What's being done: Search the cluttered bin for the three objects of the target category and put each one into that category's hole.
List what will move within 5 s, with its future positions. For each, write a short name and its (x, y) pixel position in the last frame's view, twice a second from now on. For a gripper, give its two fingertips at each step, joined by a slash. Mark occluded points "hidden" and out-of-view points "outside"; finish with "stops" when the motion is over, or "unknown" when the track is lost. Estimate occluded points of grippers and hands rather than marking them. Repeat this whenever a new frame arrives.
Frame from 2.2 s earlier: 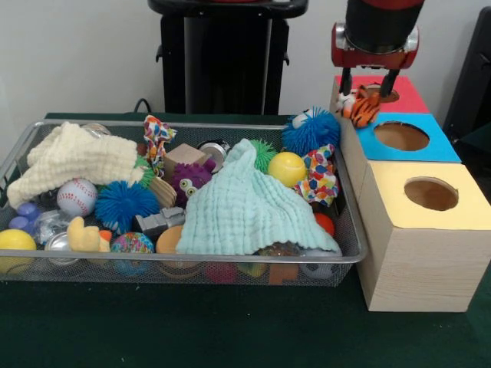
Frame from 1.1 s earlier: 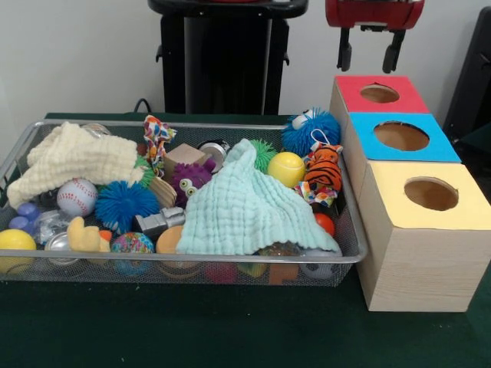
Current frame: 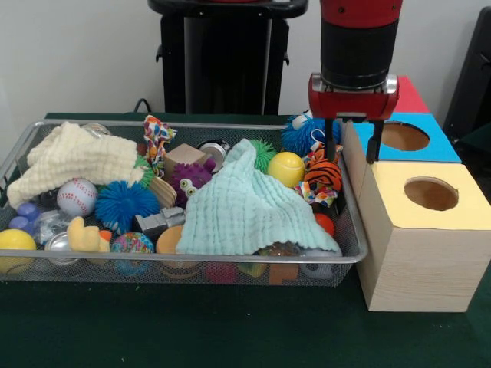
crumpled polka-dot paper: (318, 179) (318, 179) (318, 179) (318, 179) (318, 179) (314, 181) (310, 183) (309, 186) (311, 186) (315, 181) (321, 177)
crushed clear plastic bottle: (282, 242) (282, 242) (282, 242) (282, 242) (282, 242) (289, 238) (289, 236) stops
gripper: (362, 161)/(331, 161) (358, 168)/(327, 167) (357, 169)/(327, 169) (356, 171)/(326, 171) (353, 184)/(322, 184) (323, 216)/(297, 215) (315, 222)/(290, 222) (315, 223)/(290, 223) (315, 222)/(290, 222) (323, 207)/(297, 207) (336, 182)/(309, 183)

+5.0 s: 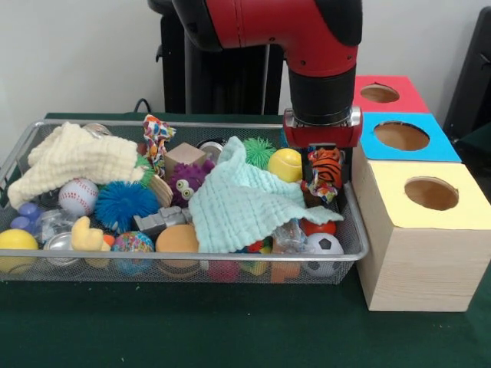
gripper: (337, 182)/(309, 183) (343, 182)/(315, 183) (343, 183)/(315, 184) (340, 187)/(313, 188) (343, 188)/(317, 189) (340, 189)/(340, 189) (340, 189)/(340, 189) (340, 188)/(340, 188) (337, 186)/(337, 186) (333, 186)/(311, 186) (334, 186)/(307, 186)

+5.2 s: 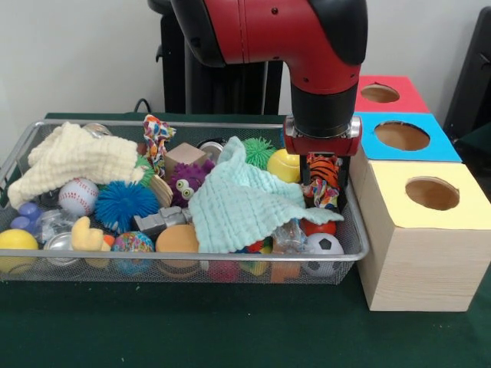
orange plush tiger: (323, 167) (322, 165) (322, 165) (323, 167) (323, 171) (321, 179) (321, 176) (322, 165) (325, 151) (325, 148) (324, 145)
crumpled polka-dot paper: (321, 181) (321, 180) (321, 181) (321, 182) (320, 185) (313, 189) (313, 186) (315, 170) (318, 154) (318, 150) (316, 148)
mint green cloth: (246, 199) (246, 199) (246, 199) (246, 199) (246, 199) (244, 197) (243, 197) (245, 195) (247, 191) stops
red ball: (319, 226) (319, 226) (319, 226) (319, 226) (319, 226) hidden hidden hidden (311, 211) stops
gripper: (334, 186)/(307, 185) (333, 183)/(306, 182) (333, 183)/(306, 183) (334, 188)/(308, 188) (331, 218)/(304, 218) (313, 235)/(287, 236) (314, 234)/(288, 236) (317, 214)/(292, 215) (314, 182)/(289, 182) (314, 177)/(289, 177) (310, 178)/(285, 178)

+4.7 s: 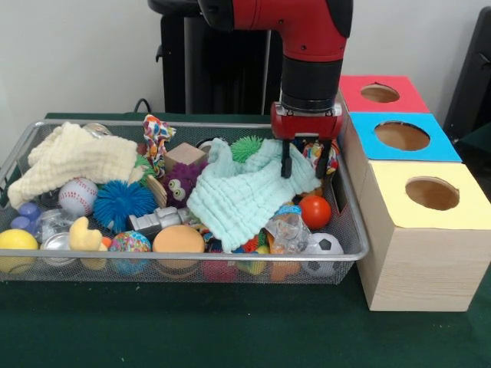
orange plush tiger: (325, 148) (323, 143) (321, 124) (325, 143) (326, 150) (326, 150) (328, 146) (335, 140) (335, 141) (334, 146) (333, 150)
crumpled polka-dot paper: (318, 150) (315, 147) (311, 128) (308, 146) (307, 153) (307, 153) (307, 150) (313, 140) stops
yellow tennis ball: (283, 159) (281, 156) (279, 146) hidden hidden hidden hidden (288, 163) stops
gripper: (313, 177)/(288, 177) (306, 175)/(281, 175) (298, 138)/(272, 137) (272, 121)/(246, 119) (272, 121)/(246, 119) (282, 118)/(256, 117) (298, 120)/(273, 120) (321, 128)/(297, 128) (326, 130)/(302, 131) (324, 133)/(300, 134) (311, 138)/(311, 138)

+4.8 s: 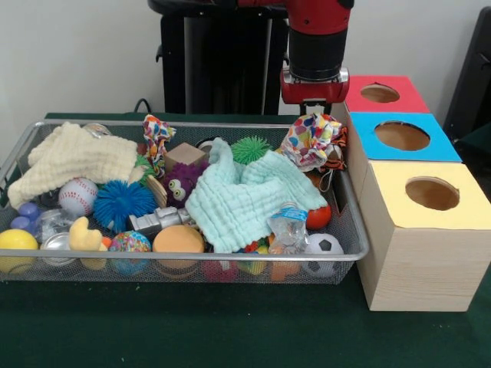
orange plush tiger: (334, 149) (333, 151) (333, 151) (334, 150) (333, 149) (333, 150) (336, 154) (335, 157) (325, 182) stops
crumpled polka-dot paper: (311, 141) (311, 142) (311, 141) (312, 139) (313, 133) (312, 128) (313, 127) (315, 118) (323, 111) (371, 122) (433, 127)
blue spiky ball with eyes: hidden hidden hidden hidden hidden hidden hidden hidden (335, 108) (371, 111) (416, 114)
gripper: (321, 136)/(300, 137) (310, 139)/(310, 139) (310, 139)/(310, 139) (312, 135)/(312, 135) (318, 121)/(318, 121) (321, 116)/(321, 116) (324, 119)/(324, 119) (325, 106)/(325, 106) (330, 94)/(330, 94) (362, 105)/(362, 105) (425, 108)/(425, 108)

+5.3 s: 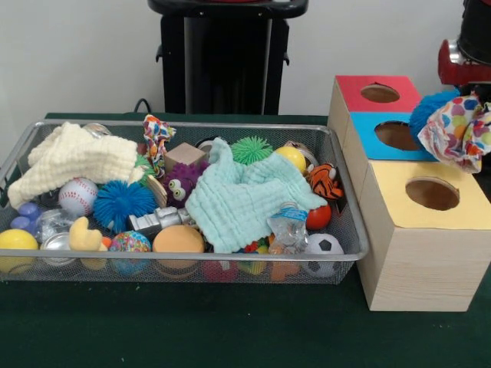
crumpled polka-dot paper: (460, 132) (452, 136) (431, 139) (366, 147) (253, 160) (165, 178) (177, 193) (195, 195) (210, 195) (218, 197) (225, 209)
blue spiky ball with eyes: (438, 120) (436, 120) (429, 123) (386, 137) (285, 165) (207, 176) (211, 178) (220, 179) (227, 177) stops
gripper: (459, 118)/(459, 118) (457, 125)/(457, 125) (444, 128)/(444, 128) (398, 131)/(398, 131) (294, 153)/(294, 153) (190, 171)/(190, 171) (203, 180)/(175, 180) (228, 185)/(206, 186) (236, 187)/(236, 187) (239, 188)/(237, 188) (252, 186)/(225, 189)

